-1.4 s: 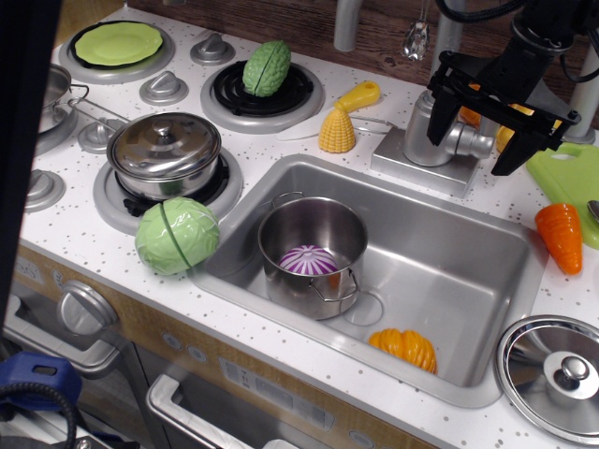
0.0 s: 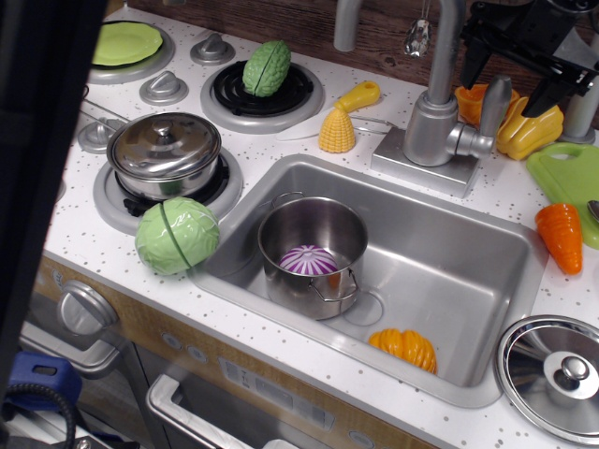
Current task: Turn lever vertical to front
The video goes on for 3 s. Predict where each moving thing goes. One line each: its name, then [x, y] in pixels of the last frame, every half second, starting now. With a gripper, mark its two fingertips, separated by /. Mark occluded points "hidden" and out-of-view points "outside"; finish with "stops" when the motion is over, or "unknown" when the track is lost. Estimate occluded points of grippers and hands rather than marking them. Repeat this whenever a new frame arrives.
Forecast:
gray faucet lever: [492, 116] [492, 116] [490, 118] [487, 125] [484, 134] [480, 146] [477, 154]
black gripper: [467, 87]/[528, 115] [475, 92]/[518, 112] [478, 101]/[510, 114] [474, 113]/[506, 125] [469, 127]/[502, 138] [462, 150]/[496, 159] [457, 166]/[490, 176]

